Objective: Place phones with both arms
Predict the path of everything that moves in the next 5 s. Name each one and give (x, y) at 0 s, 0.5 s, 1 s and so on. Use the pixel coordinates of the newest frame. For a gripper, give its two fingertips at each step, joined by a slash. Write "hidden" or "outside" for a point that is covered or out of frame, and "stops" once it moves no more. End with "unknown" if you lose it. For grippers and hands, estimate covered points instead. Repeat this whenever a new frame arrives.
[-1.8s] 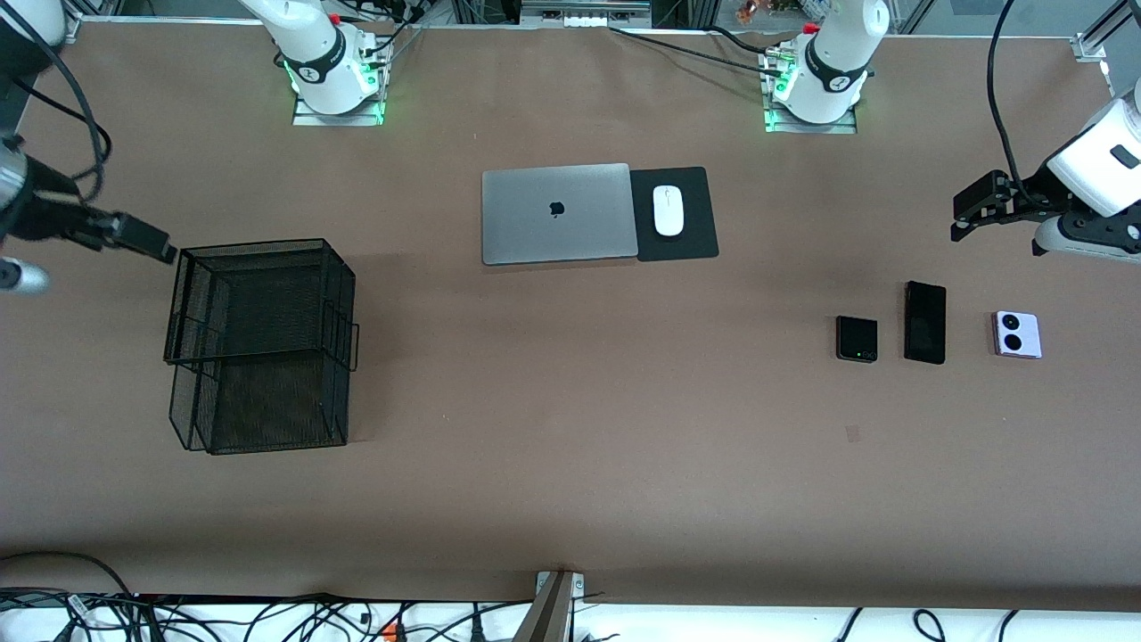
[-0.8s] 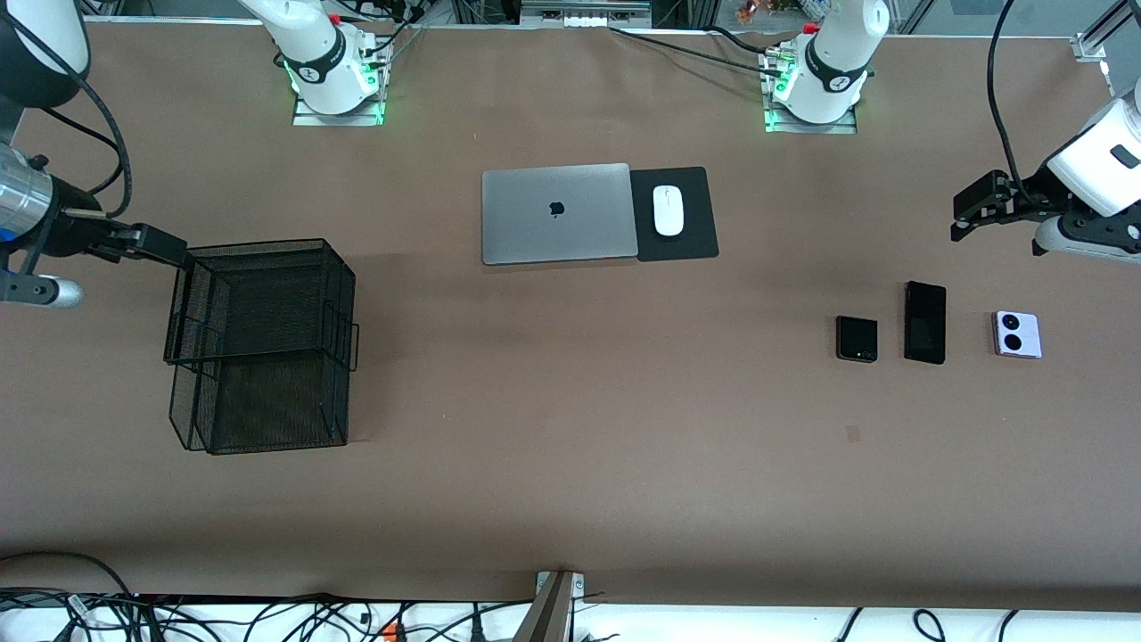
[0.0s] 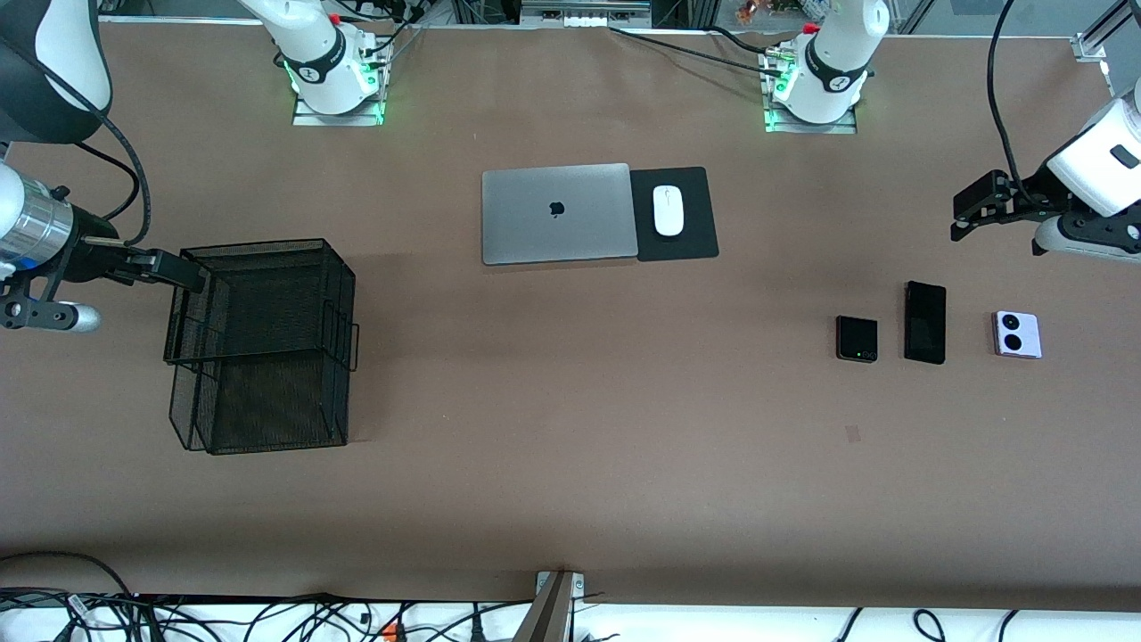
robot's left gripper: (954, 235)/(1029, 248) (954, 235)/(1028, 247) (954, 235)/(1028, 247) (952, 234)/(1027, 246) (955, 236)/(1031, 248) (937, 243)/(1010, 255) (916, 272)/(983, 285) (915, 284)/(980, 298) (902, 324)/(960, 336) (868, 346)/(920, 354) (840, 335)/(887, 342)

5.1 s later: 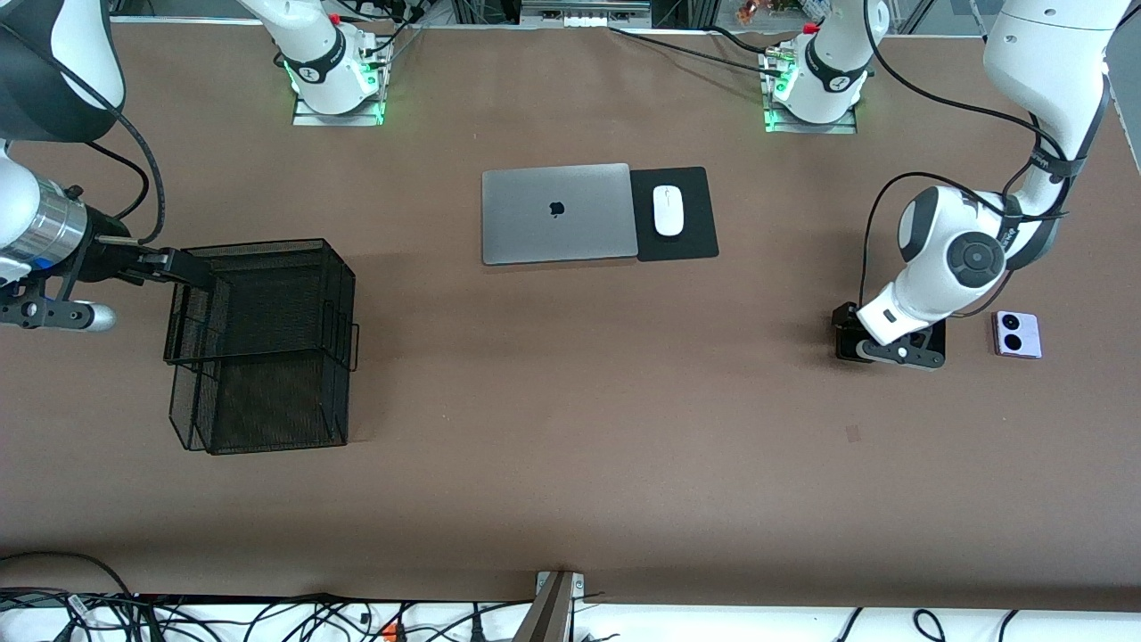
robot's left gripper: (840, 329)/(887, 338) (835, 321)/(881, 331) (830, 327)/(875, 338) (834, 336)/(881, 348) (834, 337)/(879, 348) (836, 340)/(875, 350) (845, 350)/(883, 359) (846, 355)/(886, 363) (807, 371)/(850, 376) (723, 377)/(765, 378) (620, 360)/(661, 359)

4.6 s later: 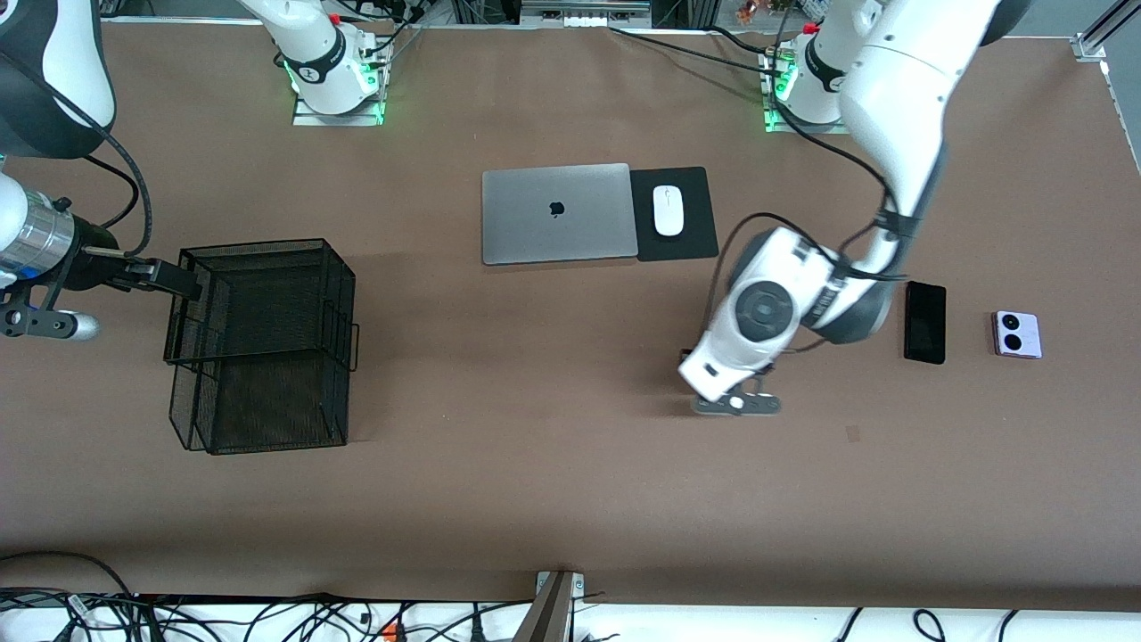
small black folded phone: hidden hidden (546, 355) (530, 361) (536, 379) (534, 386) stops
robot's left gripper: (696, 370)/(738, 371) (597, 360)/(639, 359) (541, 356)/(582, 358) (500, 366)/(540, 366) (512, 387)/(551, 384) (510, 388)/(548, 385) (508, 392)/(554, 386) (526, 385)/(573, 375) (579, 362)/(631, 358) (675, 331)/(731, 339) (787, 330)/(846, 351)
robot's right gripper: (134, 286)/(196, 294) (135, 286)/(197, 295) (142, 291)/(202, 299) (140, 291)/(201, 299) (129, 297)/(192, 300) (129, 298)/(192, 300) (129, 298)/(192, 300) (129, 298)/(192, 300) (131, 298)/(193, 301) (198, 304)/(260, 301) (353, 348)/(412, 346)

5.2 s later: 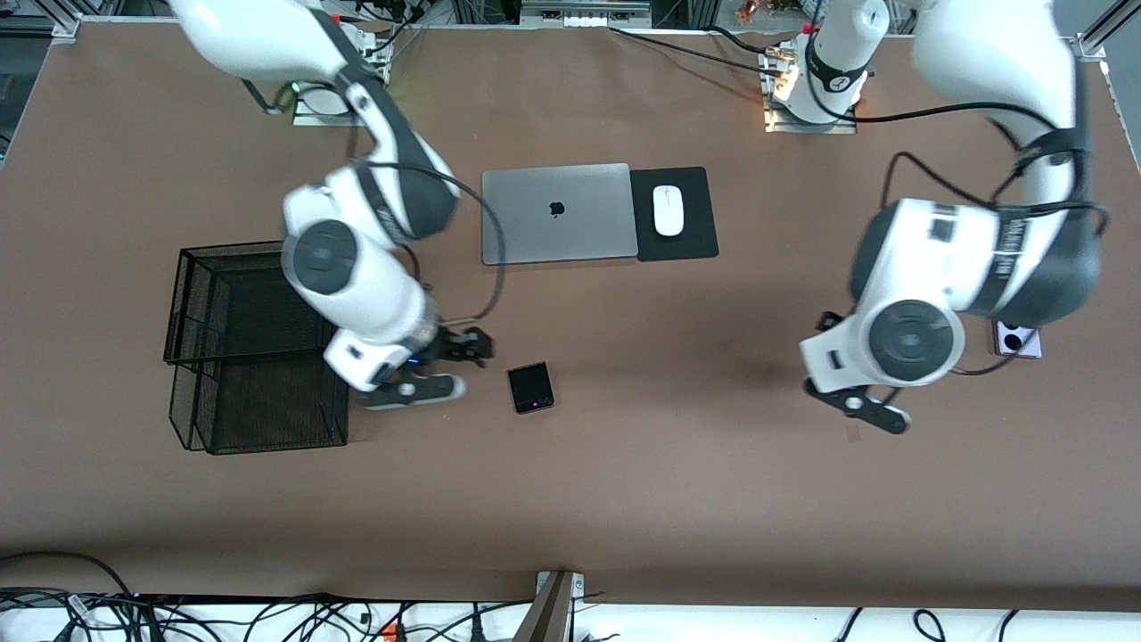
small black folded phone: (530, 387) (530, 387) (530, 387) (530, 387) (530, 387) (530, 387) (521, 392) hidden (250, 362) (213, 310) (210, 306)
robot's left gripper: (841, 331)/(902, 357) (931, 338)/(993, 366) (966, 348)/(1023, 375) (953, 333)/(1006, 353) (939, 326)/(990, 342) (920, 323)/(969, 333) (907, 322)/(955, 330) (903, 327)/(950, 333) stops
robot's right gripper: (425, 371)/(481, 363) (503, 388)/(551, 375) (506, 389)/(552, 375) (508, 394)/(554, 380) (508, 396)/(553, 383) (507, 396)/(552, 382) (510, 397)/(547, 386) (400, 413)/(446, 412) (231, 366)/(282, 370) (187, 302)/(235, 308) (189, 297)/(234, 301)

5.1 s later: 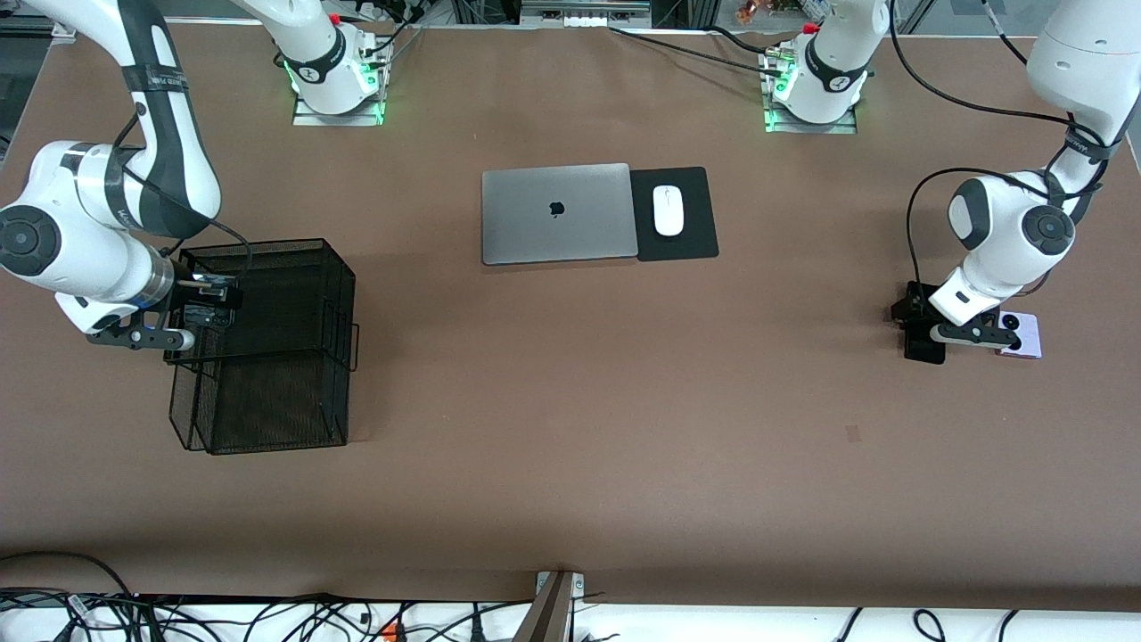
long black smartphone: (925, 323) (927, 323) (932, 324) (933, 329) (926, 342) (865, 358) (757, 364) (657, 360) (595, 365) (533, 370) (509, 372)
robot's left gripper: (900, 326)/(944, 331) (905, 326)/(943, 330) (905, 326)/(943, 330) (924, 329)/(964, 334) (917, 335)/(957, 339) (857, 368)/(900, 370) (728, 373)/(770, 370) (629, 362)/(668, 358) (533, 359)/(573, 356) (502, 379)/(540, 373) (481, 370)/(515, 362)
robot's right gripper: (192, 300)/(236, 303) (198, 310)/(242, 314) (182, 317)/(235, 323) (151, 310)/(209, 316) (153, 307)/(212, 319) stops

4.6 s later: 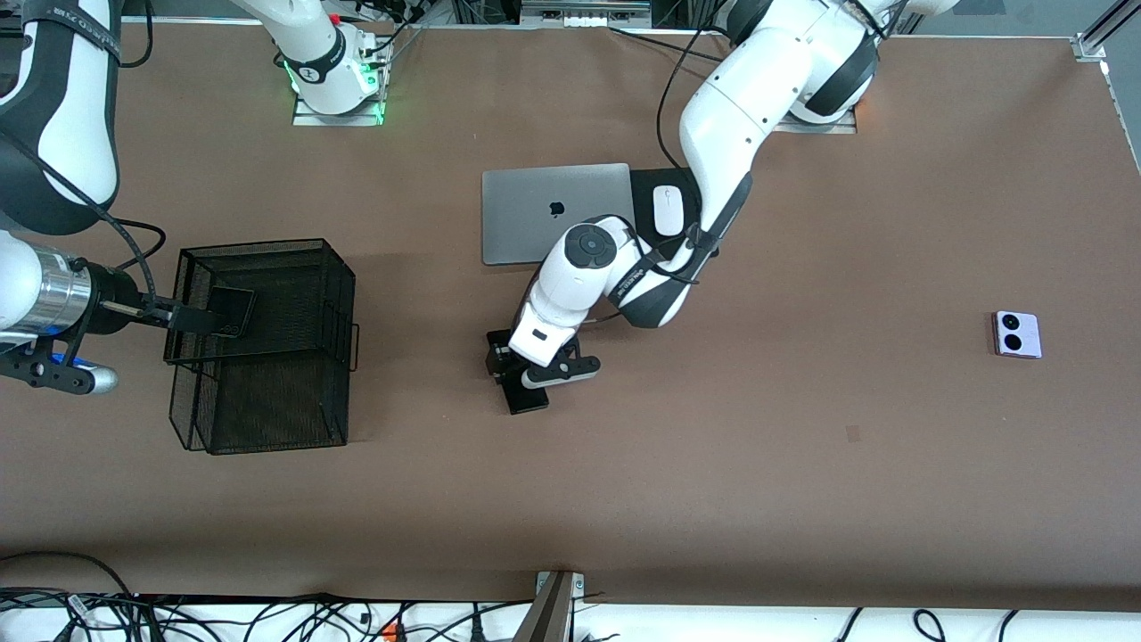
long black smartphone: (517, 371) (507, 372) (496, 373) (496, 373) (496, 373) (496, 373) (496, 373) (496, 373) (496, 373) (492, 375) (481, 381)
robot's left gripper: (497, 378)/(534, 371) (479, 372)/(513, 363) (472, 377)/(512, 363) (480, 382)/(519, 367) (519, 376)/(567, 362) (627, 366)/(680, 366) (760, 363)/(815, 373) (918, 355)/(980, 368) (1026, 353)/(1090, 366) (1028, 341)/(1085, 348) (1009, 334)/(1061, 341)
robot's right gripper: (162, 307)/(219, 323) (163, 306)/(219, 321) (163, 306)/(219, 321) (189, 307)/(246, 320) (305, 334)/(366, 332) (427, 374)/(481, 361) (459, 390)/(505, 371) (465, 385)/(509, 365) stops

